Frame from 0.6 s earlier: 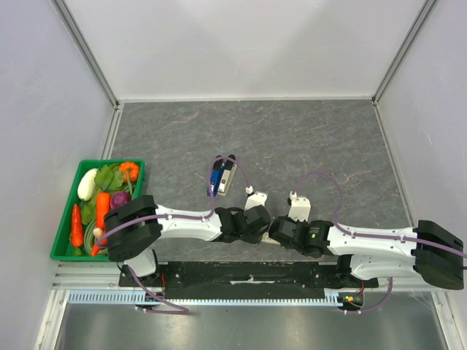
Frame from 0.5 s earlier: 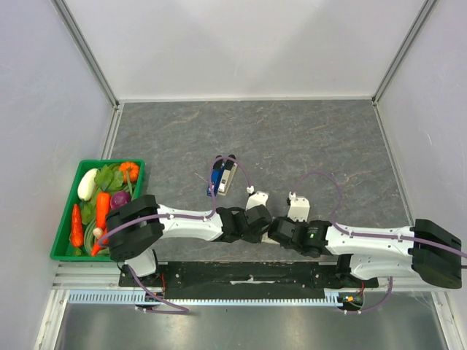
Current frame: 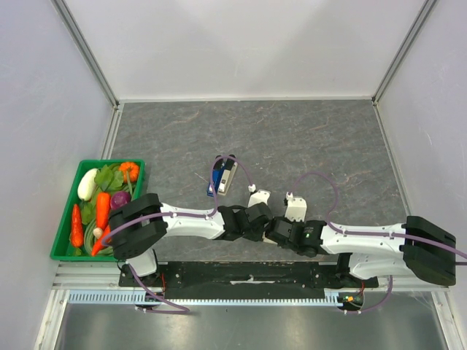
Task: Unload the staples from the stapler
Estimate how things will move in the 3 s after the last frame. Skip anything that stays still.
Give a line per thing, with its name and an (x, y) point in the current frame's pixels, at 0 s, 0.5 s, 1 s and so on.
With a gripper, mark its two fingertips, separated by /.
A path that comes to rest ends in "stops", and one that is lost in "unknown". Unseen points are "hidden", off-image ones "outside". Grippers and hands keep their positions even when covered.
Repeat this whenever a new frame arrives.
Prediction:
small white staple box: (271, 239) (270, 237) (269, 235) (272, 231) stops
robot's left gripper: (261, 234)/(261, 234) (261, 233)/(261, 233) (254, 232)/(261, 235) (244, 226)/(253, 230) (230, 206)/(249, 212) (208, 196)/(231, 205) unknown
robot's right gripper: (283, 237)/(283, 237) (280, 236)/(280, 236) (280, 233)/(288, 233) (277, 215)/(294, 216) (267, 197)/(293, 195) (269, 183)/(296, 180) unknown

